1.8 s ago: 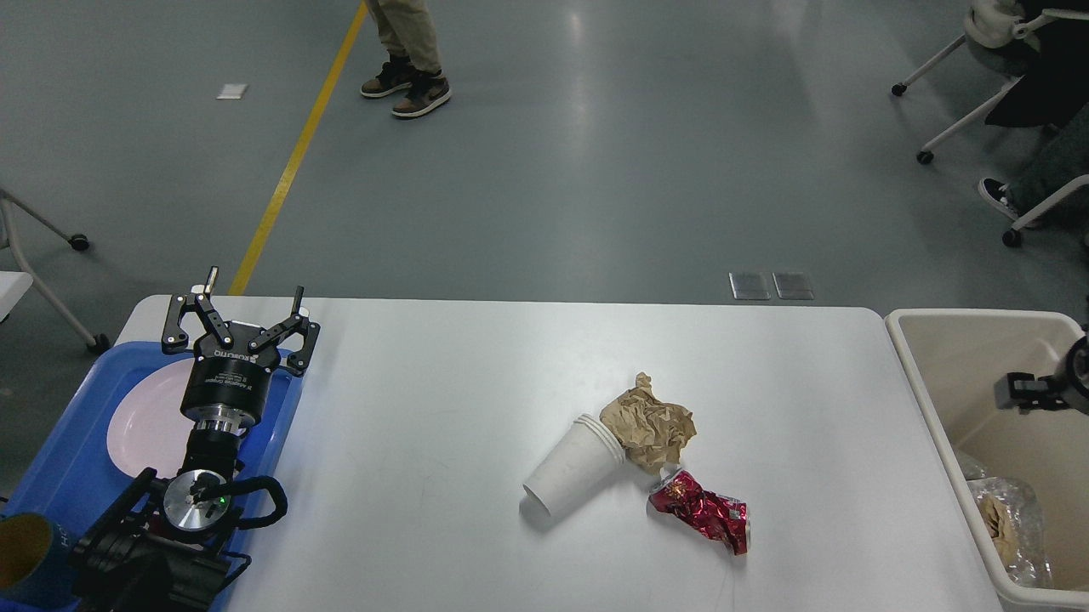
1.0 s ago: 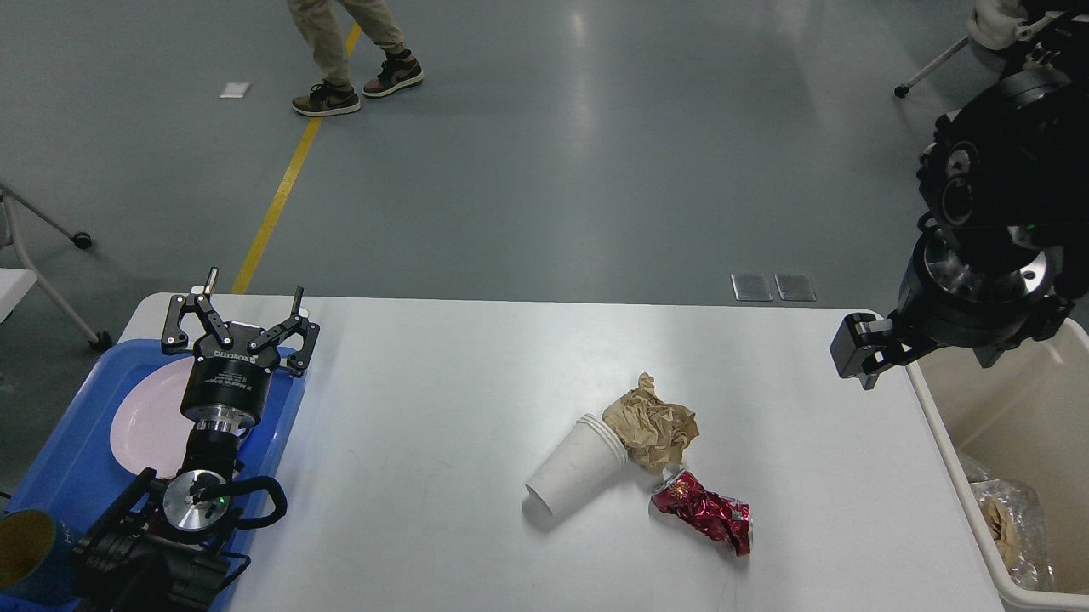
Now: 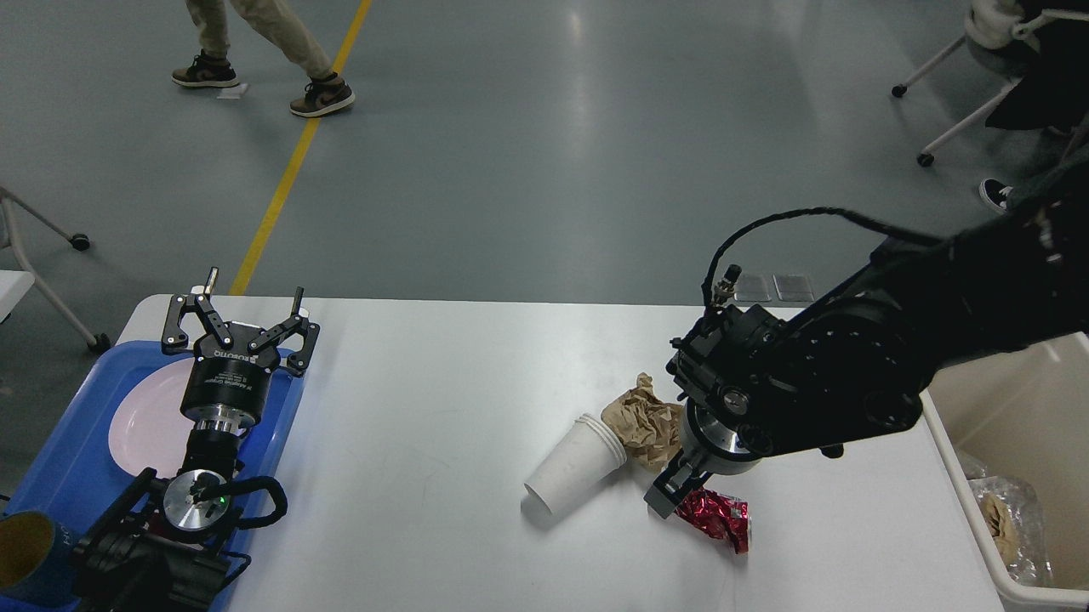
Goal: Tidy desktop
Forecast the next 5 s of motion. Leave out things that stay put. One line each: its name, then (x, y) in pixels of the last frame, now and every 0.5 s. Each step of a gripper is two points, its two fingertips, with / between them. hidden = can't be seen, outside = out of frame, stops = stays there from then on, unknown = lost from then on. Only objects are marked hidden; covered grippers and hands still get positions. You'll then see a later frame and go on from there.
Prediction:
crushed red can: (701, 510) (701, 510) (701, 510) (709, 516) (722, 518) (751, 501) (861, 415) (1029, 412) (1083, 455) (1076, 497) (1033, 513)
robot's right gripper: (676, 494)/(723, 440) (683, 528)/(728, 484) (687, 528)/(727, 491) (700, 524)/(718, 507) (719, 518)/(719, 518) (743, 504)/(743, 504) (843, 417)/(843, 417) (1001, 411)/(1001, 411) outside (1071, 503)/(1071, 503) (1035, 486)/outside

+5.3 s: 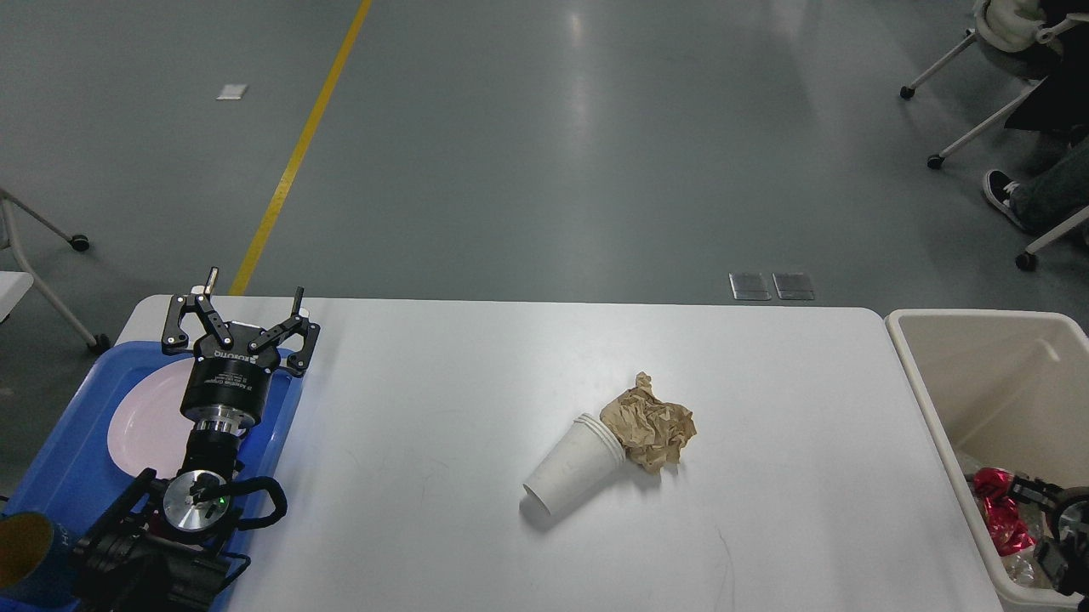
crumpled brown paper: (648, 425) (648, 425) (648, 425) (648, 425) (648, 425) (648, 425) (648, 425) (652, 425) (657, 424) (676, 411) (728, 378)
robot's right gripper: (1035, 487)/outside (1032, 449)/outside (928, 343)/(1026, 331) (850, 349)/(954, 325) (708, 394)/(797, 394) (561, 428)/(618, 477) (589, 405)/(635, 454) (621, 415)/(658, 453) (646, 436)/(646, 436) (665, 424)/(665, 424) (750, 379)/(750, 379)

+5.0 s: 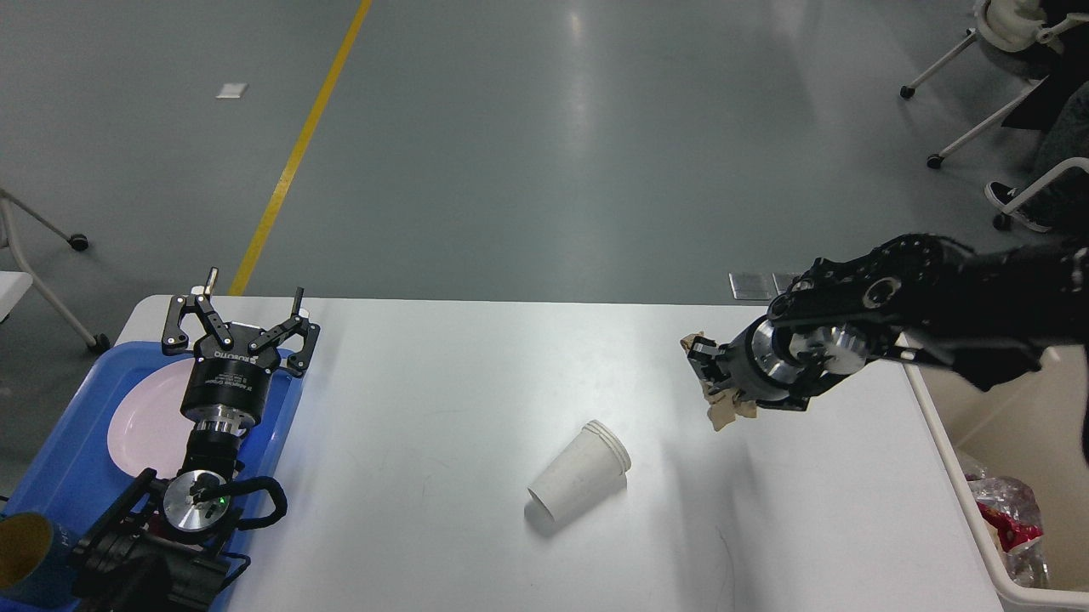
crumpled brown paper: (721, 379) (838, 359) (920, 388) (1016, 427) (1063, 472) (1043, 515) (1015, 546) stops
robot's right gripper: (741, 383)/(741, 383) (851, 373)/(851, 373) (962, 345)/(962, 345) (1075, 446)/(1075, 446) (1069, 510)/(1069, 510) (1023, 515)/outside (1018, 509)/outside (1002, 441)/outside (888, 366)/(987, 355) (775, 369)/(871, 353) (581, 453)/(650, 451)

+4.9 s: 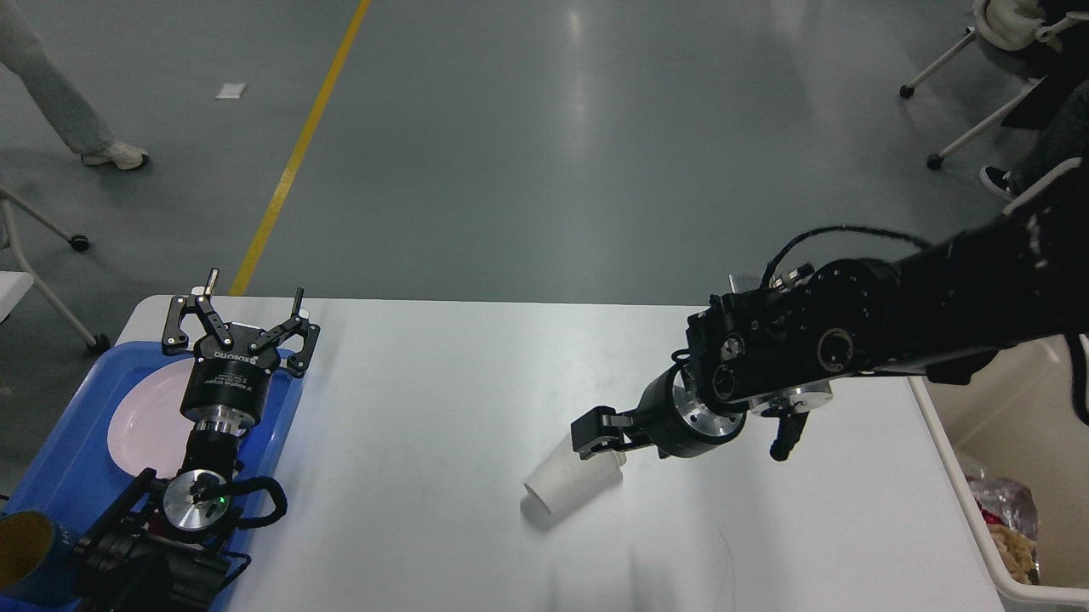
white paper cup: (575, 466) (575, 466) (572, 463) (570, 460) (573, 463) (578, 464) (614, 448) (773, 390) (881, 384) (1033, 438) (1081, 488)
robot's right gripper: (605, 442)/(676, 437) (528, 450)/(583, 494) (539, 436)/(585, 484) (544, 435)/(587, 479) (555, 451)/(578, 474) (565, 463)/(565, 463) (595, 444)/(595, 444) (767, 374)/(767, 374) (882, 367)/(882, 367) (1080, 418)/(1080, 418) (1078, 493)/(1078, 493)

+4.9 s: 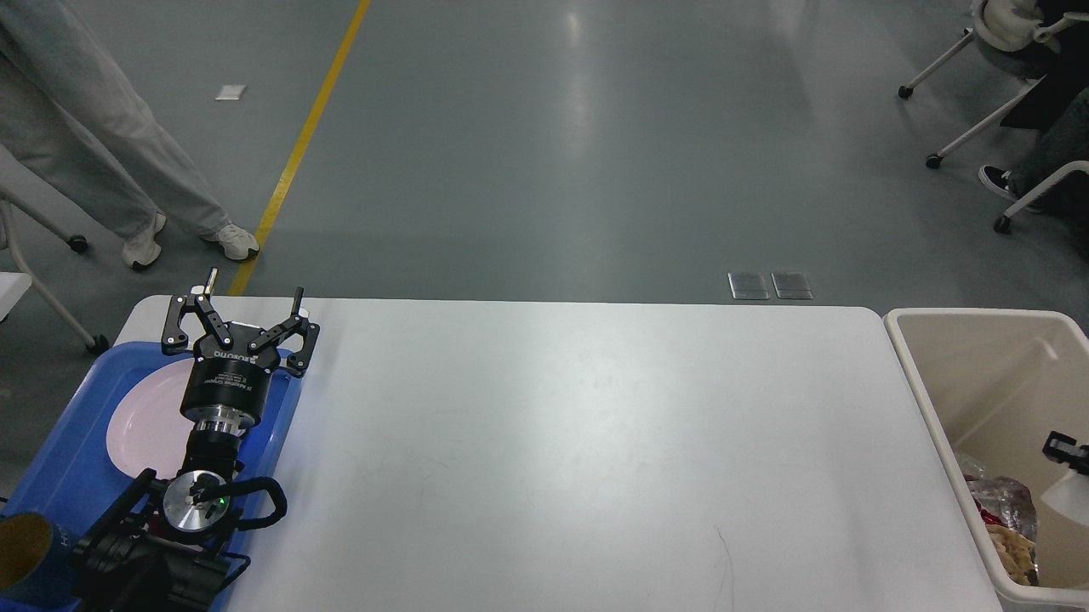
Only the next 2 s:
white paper cup: (1082, 486) (1076, 497) (1039, 546) hidden hidden
robot's right gripper: (1087, 480)/(1087, 480) (1035, 507)/outside (1040, 492)/outside (1020, 405)/(1053, 468) (977, 277)/(911, 322)

